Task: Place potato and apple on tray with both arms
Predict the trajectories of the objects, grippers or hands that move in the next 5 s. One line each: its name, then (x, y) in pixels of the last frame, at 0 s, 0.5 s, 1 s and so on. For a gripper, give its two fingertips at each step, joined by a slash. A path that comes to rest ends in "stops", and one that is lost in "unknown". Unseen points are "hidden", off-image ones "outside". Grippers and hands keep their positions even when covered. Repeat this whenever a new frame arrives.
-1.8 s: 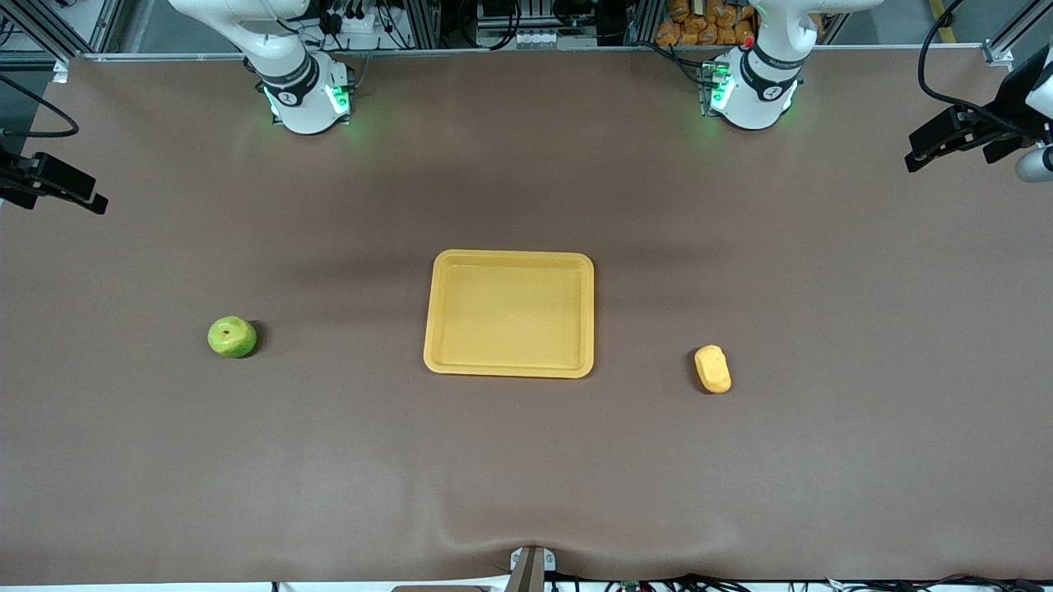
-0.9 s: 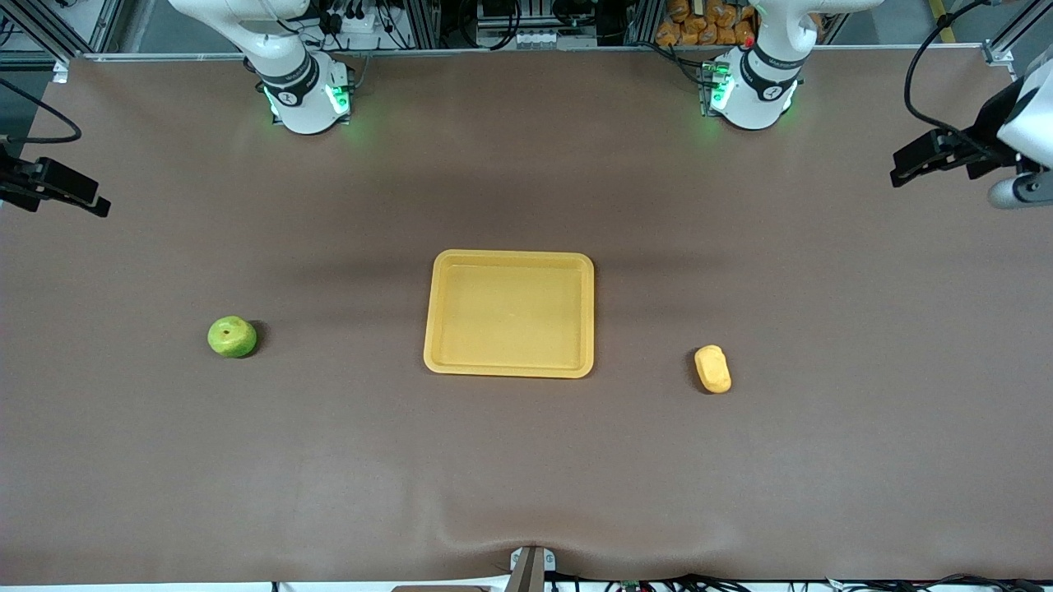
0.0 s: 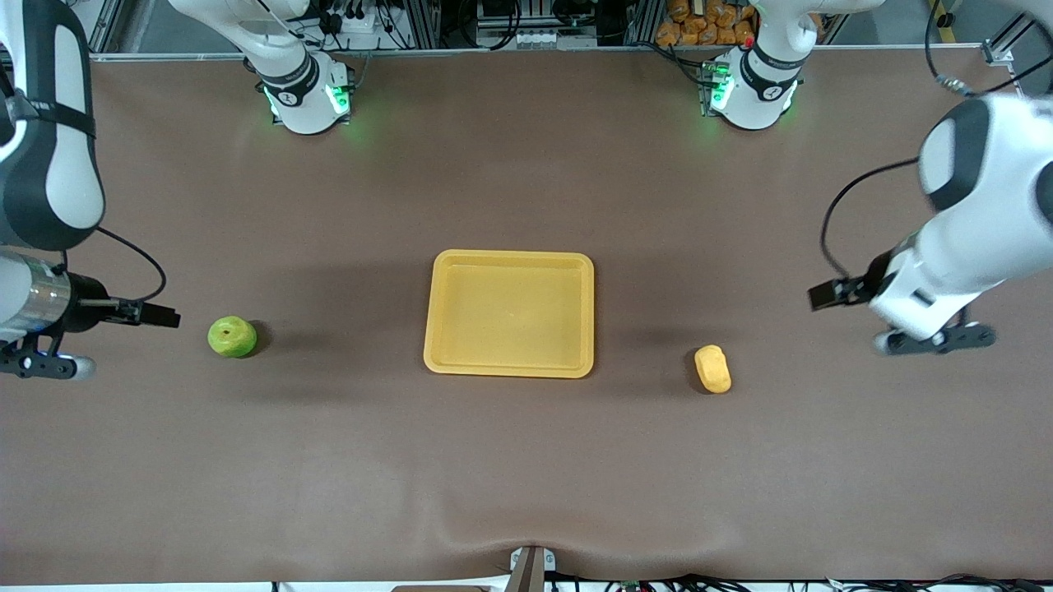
green apple: (232, 337) (232, 337) (232, 337) (232, 337) (232, 337) (232, 337) (232, 338) (231, 340) (230, 342) (266, 328) (308, 312)
yellow potato: (712, 368) (712, 368) (712, 368) (712, 368) (712, 368) (712, 368) (701, 363) (676, 353) (651, 342) (619, 330) (586, 319)
robot's left gripper: (819, 309)/(877, 303) (735, 355)/(784, 341) (718, 367)/(761, 348) (711, 376)/(752, 358) (705, 377)/(743, 361) (704, 380)/(739, 365) (709, 377)/(730, 368) (686, 375)/(708, 367) (649, 355)/(673, 350) (596, 331)/(621, 330) (563, 322)/(587, 322)
robot's right gripper: (121, 314)/(175, 320) (142, 322)/(193, 329) (141, 319)/(189, 327) (157, 319)/(204, 327) (186, 335)/(230, 337) (192, 346)/(235, 349) (203, 341)/(244, 344) (210, 334)/(250, 338) (211, 339)/(247, 342) (215, 325)/(252, 328) (272, 307)/(310, 314)

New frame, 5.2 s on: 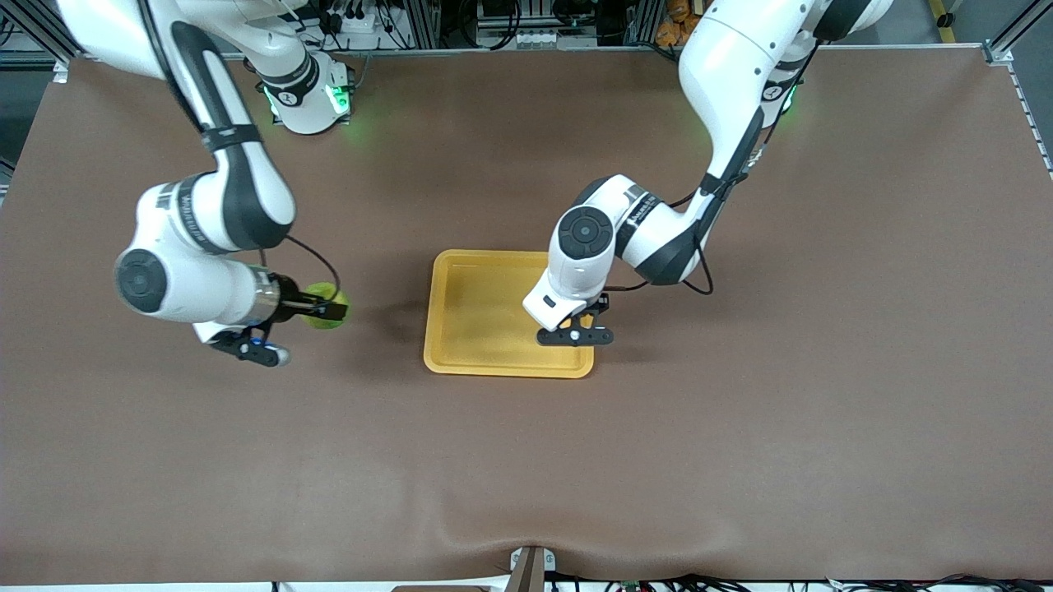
green apple: (324, 306) (375, 302) (424, 298) (443, 300) (451, 298) stops
robot's left gripper: (553, 319)/(577, 319) (554, 318)/(577, 318) (558, 320)/(582, 320) (553, 330)/(598, 330) (597, 349)/(646, 344) (690, 350)/(744, 336) (764, 342)/(822, 326) (822, 294)/(885, 277) (867, 247)/(936, 233) (898, 213)/(968, 202) (880, 182)/(950, 175)
robot's right gripper: (305, 299)/(342, 310) (368, 281)/(400, 302) (415, 284)/(439, 312) (432, 286)/(454, 315) (441, 284)/(462, 312) (453, 280)/(479, 312) (402, 264)/(435, 298) (263, 272)/(303, 295) (105, 238)/(154, 247) (14, 191)/(81, 193) (20, 170)/(89, 173)

